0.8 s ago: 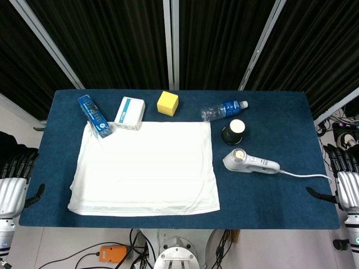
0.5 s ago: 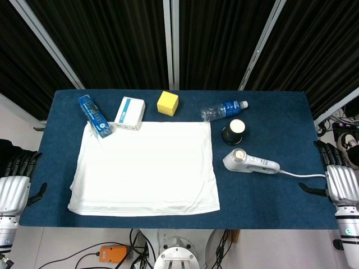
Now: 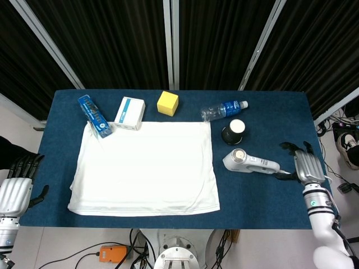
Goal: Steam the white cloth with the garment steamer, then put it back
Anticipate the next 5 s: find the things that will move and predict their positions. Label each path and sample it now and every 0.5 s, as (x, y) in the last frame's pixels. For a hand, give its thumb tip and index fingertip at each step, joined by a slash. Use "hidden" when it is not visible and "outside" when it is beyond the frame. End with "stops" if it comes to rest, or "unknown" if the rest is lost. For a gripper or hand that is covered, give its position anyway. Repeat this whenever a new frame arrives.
white garment steamer: (250, 163) (250, 163) (250, 163) (250, 163) (250, 163) (250, 163) (249, 165) (247, 166) (246, 165) (241, 164) (226, 154)
left robot hand: (48, 186)/(44, 155) (49, 185)/(47, 155) (49, 186)/(46, 155) (48, 186)/(45, 155) (47, 187)/(44, 156) (47, 187)/(44, 156) (48, 186)/(45, 156) (48, 186)/(46, 155) (49, 186)/(47, 155) (49, 184)/(48, 154) (90, 189)/(93, 162)
right robot hand: (274, 175)/(280, 145) (259, 171)/(263, 151) (255, 171)/(260, 154) (252, 171)/(257, 156) (251, 172)/(256, 157) (251, 174)/(256, 158) (249, 178)/(254, 159) (246, 179)/(251, 160) (245, 176)/(250, 159) (240, 175)/(243, 158) (229, 165)/(234, 147)

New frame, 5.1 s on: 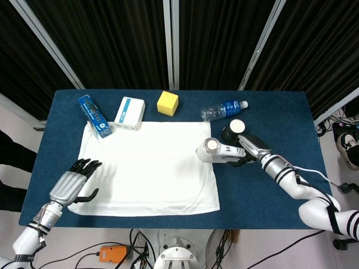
white garment steamer: (223, 152) (206, 154) (190, 161) (182, 181) (190, 160) (181, 166) (182, 193) (221, 175) (244, 163) (243, 160) (243, 160)
left robot hand: (98, 189)/(102, 163) (117, 187)/(121, 170) (119, 188)/(123, 171) (121, 188)/(125, 171) (122, 188)/(126, 170) (122, 187)/(125, 170) (122, 187)/(125, 169) (102, 179)/(104, 159) (85, 174)/(84, 154) (67, 174)/(63, 153) (42, 172)/(33, 147)
right robot hand: (227, 163)/(232, 145) (207, 164)/(208, 146) (190, 170)/(189, 151) (187, 191)/(182, 172) (191, 169)/(189, 151) (182, 175)/(179, 157) (187, 202)/(181, 184) (226, 187)/(223, 168) (250, 179)/(248, 155) (259, 179)/(259, 142) (284, 171)/(293, 129)

